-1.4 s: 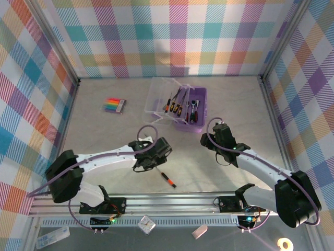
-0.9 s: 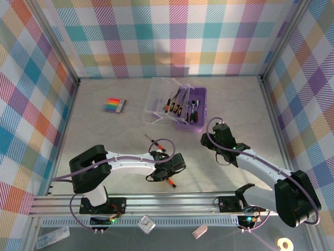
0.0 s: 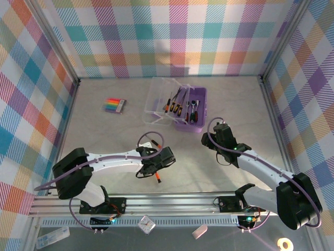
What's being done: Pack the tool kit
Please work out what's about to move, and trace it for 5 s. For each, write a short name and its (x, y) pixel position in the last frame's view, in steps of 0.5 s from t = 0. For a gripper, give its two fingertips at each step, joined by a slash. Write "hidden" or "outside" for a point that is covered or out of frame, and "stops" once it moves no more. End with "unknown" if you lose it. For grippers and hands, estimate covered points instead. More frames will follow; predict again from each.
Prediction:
orange and black screwdriver: (156, 171) (156, 147) (157, 122) (160, 104) (164, 100) (164, 100) stops
robot's left gripper: (151, 164)/(152, 164) (150, 147)/(151, 146) (152, 117)/(153, 116) (159, 95)/(160, 95) (164, 92)/(165, 92) (162, 93)/(165, 93) (159, 92)/(169, 94) (145, 83)/(163, 83) (130, 111)/(147, 108) (146, 144)/(159, 139) (153, 146)/(159, 142)
robot's right gripper: (205, 137)/(213, 140) (205, 137)/(213, 140) (205, 137)/(213, 140) (205, 137)/(213, 140) (204, 137)/(213, 140) (204, 138)/(213, 141) (204, 138)/(213, 141) (204, 138)/(213, 141) (201, 136)/(210, 139) (193, 138)/(201, 140) (194, 137)/(202, 138)

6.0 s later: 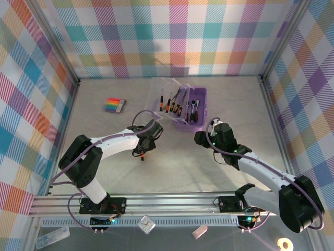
orange and black screwdriver: (144, 148) (142, 148) (141, 148) (139, 146) (142, 134) (154, 114) (164, 99) (165, 102) stops
robot's left gripper: (141, 147)/(147, 146) (134, 146)/(141, 144) (137, 148)/(142, 147) (137, 148)/(140, 147) (139, 132)/(141, 131) (152, 102)/(154, 102) (164, 96)/(166, 96) (161, 99)/(169, 100) (126, 103)/(134, 99) (136, 114)/(141, 110) (144, 119)/(148, 117)
robot's right gripper: (196, 135)/(204, 136) (196, 135)/(205, 136) (196, 135)/(205, 137) (196, 135)/(205, 137) (196, 135)/(205, 137) (196, 136)/(205, 137) (196, 136)/(205, 137) (196, 136)/(205, 137) (198, 136)/(206, 137) (205, 115)/(213, 119) (202, 119)/(207, 122)

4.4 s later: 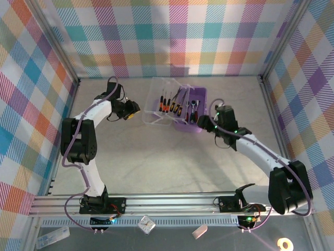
orange and black screwdriver: (162, 101) (163, 101) (160, 105) (157, 113) (163, 120) hidden hidden hidden (176, 128) (175, 128) (170, 127)
orange and black screwdriver: (164, 102) (165, 103) (164, 106) (161, 114) (166, 121) hidden hidden hidden (179, 129) (178, 129) (173, 128)
purple toolbox with clear lid: (176, 105) (176, 106) (173, 108) (166, 115) (164, 121) (168, 123) (172, 125) (174, 126) (174, 126) (173, 126) (169, 125)
robot's left gripper: (134, 115)/(139, 111) (144, 118)/(148, 115) (144, 121)/(145, 121) (133, 129)/(134, 129) (131, 126)/(132, 126) (141, 123)/(141, 123) (164, 124)/(167, 127) (182, 129)/(192, 134) (150, 117)/(168, 121) (158, 119)/(176, 124) (159, 121)/(173, 123)
robot's right gripper: (200, 121)/(209, 124) (203, 118)/(208, 122) (202, 120)/(207, 124) (205, 126)/(209, 129) (192, 138)/(196, 140) (190, 138)/(194, 140) (189, 137)/(193, 140) (191, 136)/(195, 138) (196, 133)/(201, 136) (202, 132)/(209, 137) (200, 130)/(207, 135)

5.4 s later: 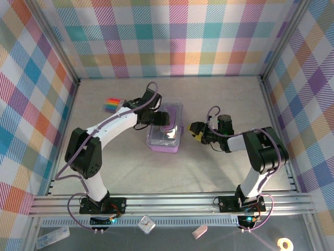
robot's right gripper: (188, 128)/(193, 134) (182, 122)/(186, 129) (179, 120)/(182, 128) (179, 120)/(181, 128) (180, 120)/(184, 126) (184, 124)/(190, 130) (179, 119)/(185, 125) (178, 119)/(183, 124) (178, 119)/(183, 124) (183, 118)/(187, 122) (183, 119)/(187, 126)

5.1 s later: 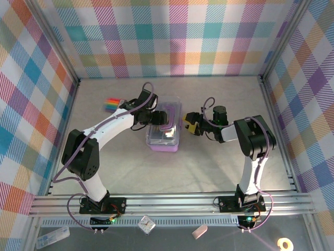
orange and black screwdriver: (166, 127) (166, 127) (166, 127) (165, 127) (165, 127) (165, 127) (165, 127) (165, 127) (165, 126) (165, 124) (170, 120)
orange and black screwdriver: (169, 127) (169, 127) (169, 127) (169, 127) (169, 127) (169, 127) (169, 127) (169, 127) (168, 126) (169, 125) (173, 120)
purple toolbox with clear lid: (164, 124) (164, 124) (164, 124) (164, 124) (164, 124) (164, 124) (164, 124) (164, 124) (164, 123) (164, 122) (168, 118)
robot's left gripper: (151, 121)/(163, 121) (151, 121)/(163, 121) (150, 121)/(162, 121) (150, 121)/(162, 121) (150, 121)/(162, 121) (150, 121)/(163, 121) (151, 121)/(163, 121) (151, 121)/(163, 121) (152, 121)/(164, 121) (151, 120)/(165, 119) (156, 113)/(170, 112)
robot's right gripper: (182, 119)/(185, 126) (179, 118)/(180, 126) (179, 117)/(180, 126) (180, 118)/(181, 126) (182, 118)/(184, 124) (182, 120)/(184, 124) (182, 121)/(185, 125) (184, 127)/(187, 132) (180, 126)/(184, 131) (182, 125)/(187, 130) (203, 124)/(212, 130)

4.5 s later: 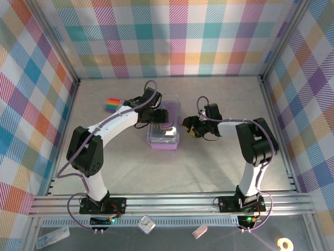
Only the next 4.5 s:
orange and black screwdriver: (165, 124) (170, 120) (174, 116) stops
orange and black screwdriver: (169, 125) (173, 120) (177, 116) stops
purple toolbox with clear lid: (164, 122) (168, 118) (171, 114) stops
robot's left gripper: (151, 119)/(165, 119) (156, 113)/(170, 112) (155, 109)/(173, 110) (122, 114)/(142, 113) (107, 134)/(127, 132) (103, 130)/(121, 128) (104, 124)/(121, 121) stops
robot's right gripper: (182, 125)/(188, 130) (203, 124)/(212, 130) (205, 127)/(214, 132) (204, 119)/(218, 123) (202, 119)/(219, 119) (205, 129)/(223, 121) (208, 130)/(226, 124) (211, 127)/(229, 123) (215, 125)/(233, 122) (221, 119)/(238, 119)

